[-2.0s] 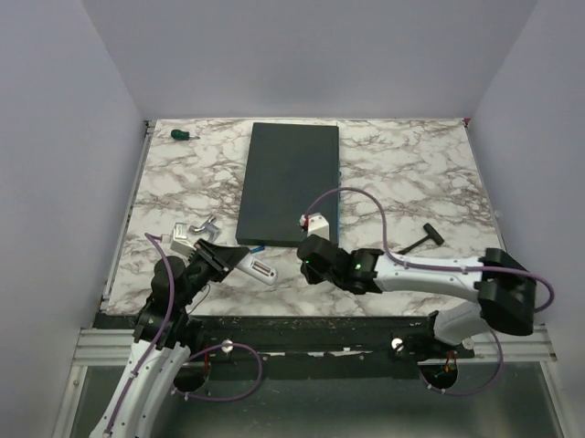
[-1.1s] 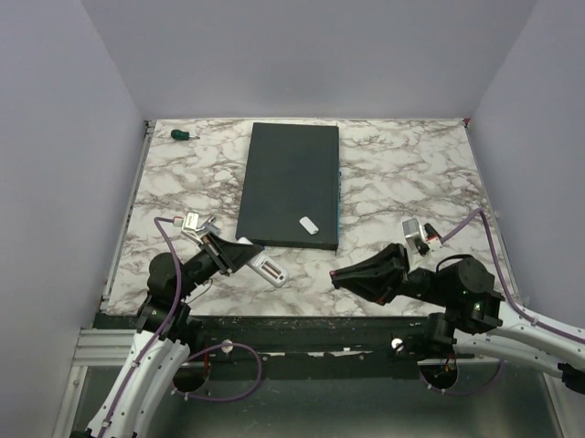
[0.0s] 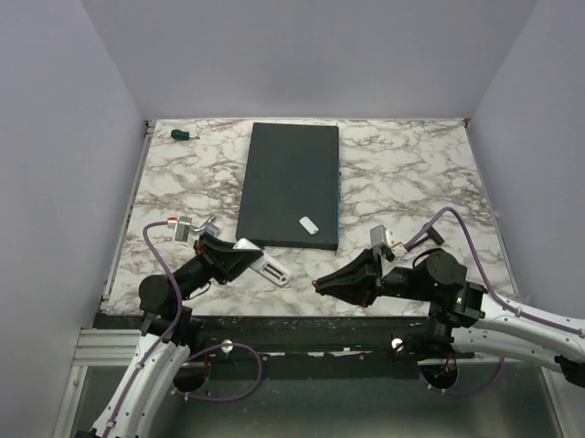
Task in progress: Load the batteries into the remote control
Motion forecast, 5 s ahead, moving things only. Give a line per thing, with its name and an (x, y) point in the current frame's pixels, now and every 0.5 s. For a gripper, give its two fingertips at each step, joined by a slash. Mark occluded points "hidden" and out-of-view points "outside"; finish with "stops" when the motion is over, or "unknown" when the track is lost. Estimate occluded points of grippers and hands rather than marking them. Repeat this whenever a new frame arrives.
white remote control: (263, 262) (261, 270) (258, 278) (258, 271) (261, 265) (285, 277) (287, 266) stops
purple and blue battery: (315, 284) (318, 264) (324, 256) (334, 247) (336, 248) hidden hidden hidden hidden hidden hidden
robot's left gripper: (259, 246)/(260, 249) (258, 256)/(259, 261) (256, 268)/(255, 275) (254, 255)/(253, 260) (256, 246)/(255, 247) (282, 258)/(282, 258) (282, 248)/(281, 249) stops
robot's right gripper: (316, 285)/(316, 282) (319, 264)/(320, 261) (323, 259)/(324, 256) (334, 249)/(335, 247) (337, 250)/(338, 249) (334, 248)/(336, 246) (317, 264)/(319, 262) (298, 275)/(299, 273) (290, 276)/(292, 274) stops

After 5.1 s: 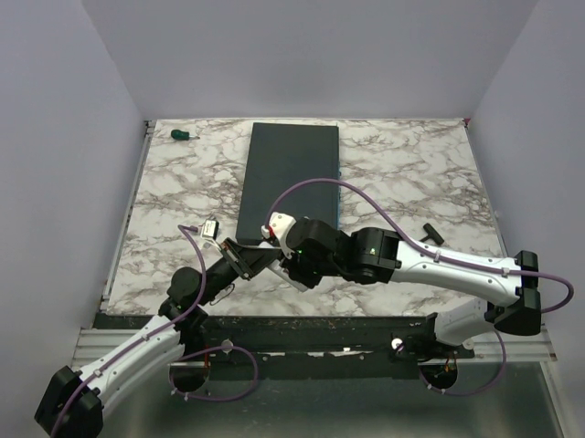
robot's right gripper: (291, 274)/(293, 272) (289, 276)/(293, 270) (288, 277)/(293, 269) (286, 276)/(293, 265) (306, 268)/(311, 259) (317, 274)/(319, 271) (308, 279)/(309, 276) (306, 287)/(307, 285) stops

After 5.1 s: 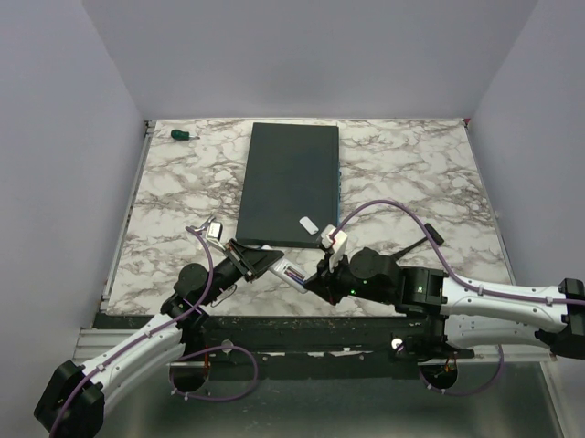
robot's right gripper: (304, 284)/(305, 283) (303, 283)/(304, 282) (302, 283)/(303, 282) (300, 282)/(301, 281) (300, 281)/(301, 280) (299, 281)/(300, 279) (294, 277)/(295, 276) (292, 276)/(294, 275) (292, 277)/(293, 276) (293, 274)/(295, 272) (298, 269)/(300, 267)

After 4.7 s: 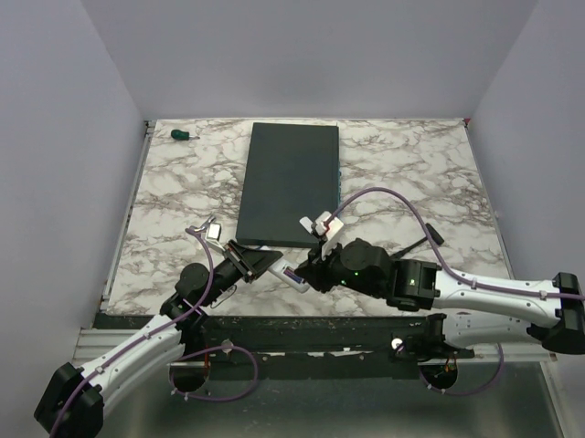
white remote control: (284, 269) (284, 269) (284, 269) (284, 269) (284, 269) (283, 269) (282, 270) (281, 270) (281, 269) (283, 269) (257, 256)
purple and blue battery: (292, 276) (292, 276) (292, 276) (292, 276) (292, 276) (291, 276) (290, 276) hidden (290, 277) (291, 278) (268, 264)
robot's left gripper: (280, 253)/(280, 251) (280, 253)/(280, 251) (280, 253)/(280, 251) (280, 253)/(280, 251) (280, 253)/(280, 251) (279, 254)/(280, 252) (279, 254)/(279, 252) (279, 254)/(280, 253) (279, 254)/(280, 253) (280, 254)/(281, 253) (263, 244)/(264, 244)
robot's right gripper: (295, 270)/(298, 266) (300, 275)/(301, 274) (301, 282)/(302, 280) (301, 281)/(302, 280) (300, 281)/(301, 279) (299, 282)/(300, 280) (296, 282)/(298, 281) (295, 285)/(296, 283) (293, 286)/(295, 283) (299, 276)/(302, 271) (313, 255)/(323, 249)

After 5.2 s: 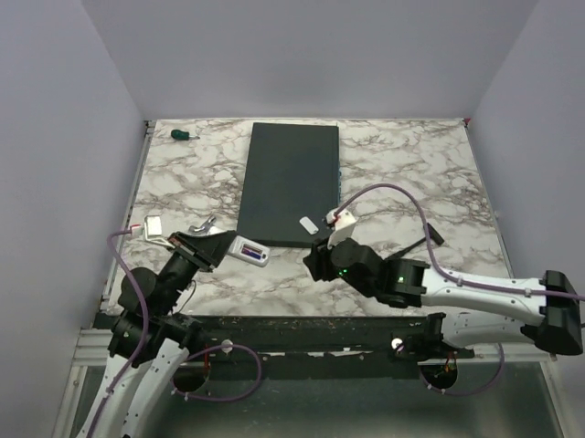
white remote control: (239, 246) (203, 243) (173, 245) (175, 245) (174, 246) (175, 246) (175, 247) (173, 247) (179, 247) (186, 245) (187, 245)
purple and blue battery: (251, 254) (218, 250) (191, 251) (193, 250) (192, 251) (194, 252) (193, 253) (191, 253) (197, 253) (202, 250) (204, 250)
robot's left gripper: (233, 231)/(235, 231) (194, 226)/(198, 225) (162, 230)/(166, 230) (164, 230)/(168, 230) (164, 231)/(168, 231) (166, 231)/(171, 231) (165, 232)/(170, 232) (163, 232)/(168, 232) (171, 231)/(176, 231) (177, 229)/(181, 229) (179, 229)/(183, 229)
robot's right gripper: (304, 259)/(318, 253) (257, 275)/(280, 263) (233, 263)/(258, 252) (241, 263)/(267, 253) (245, 256)/(271, 249) (245, 253)/(269, 246) (248, 250)/(264, 246) (255, 251)/(269, 248) (292, 271)/(306, 265) (309, 286)/(325, 278) (306, 284)/(326, 279)

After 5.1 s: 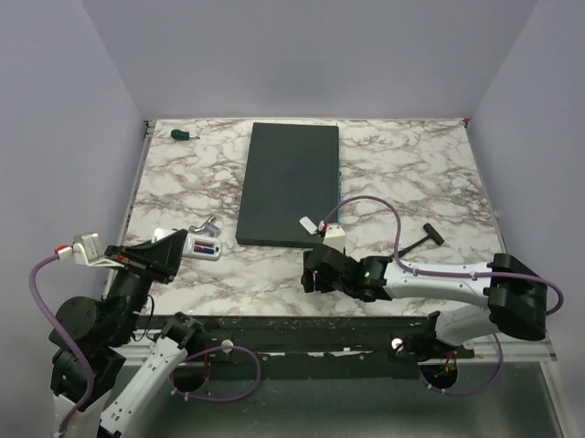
white remote control: (187, 245) (197, 246) (238, 272) (238, 275) (235, 272) (233, 271) stops
purple and blue battery: (204, 250) (214, 255) (248, 285) (248, 287) (245, 283) (243, 283) stops
robot's left gripper: (179, 229)/(184, 229) (191, 231)/(195, 232) (238, 257)/(240, 263) (239, 261)/(241, 268) (238, 256)/(240, 262) (235, 257)/(238, 262) (234, 256)/(238, 262) stops
robot's right gripper: (303, 280)/(323, 277) (303, 276)/(322, 282) (320, 266)/(337, 273) (321, 268)/(338, 276) (308, 265)/(324, 275) (312, 270)/(323, 278) (313, 273)/(324, 281) (310, 275)/(319, 280) (313, 277)/(321, 281) (316, 277)/(323, 281) (320, 279)/(321, 279)

